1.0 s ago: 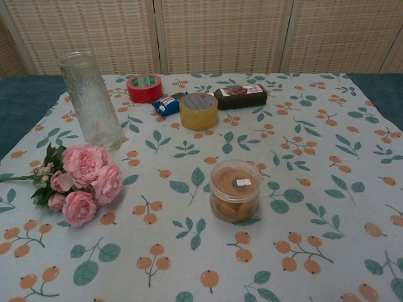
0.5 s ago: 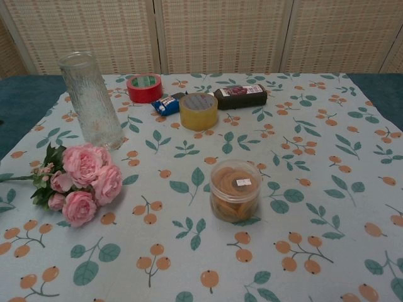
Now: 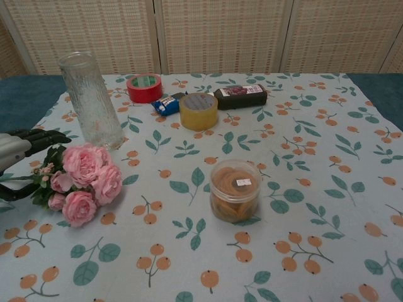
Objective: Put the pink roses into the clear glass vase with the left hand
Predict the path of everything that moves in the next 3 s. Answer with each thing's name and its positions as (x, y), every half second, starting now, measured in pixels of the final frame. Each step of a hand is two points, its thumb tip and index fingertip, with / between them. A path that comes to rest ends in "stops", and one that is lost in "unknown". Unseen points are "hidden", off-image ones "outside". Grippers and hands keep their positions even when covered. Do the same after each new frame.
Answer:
pink rose bouquet: (73, 181) (71, 187) (50, 117) (27, 24) (68, 18) (69, 12) (82, 23)
left robot hand: (37, 186)/(70, 140) (41, 197)/(63, 157) (36, 147)/(46, 119) outside outside (62, 0)/(50, 0) (78, 32)/(66, 17)

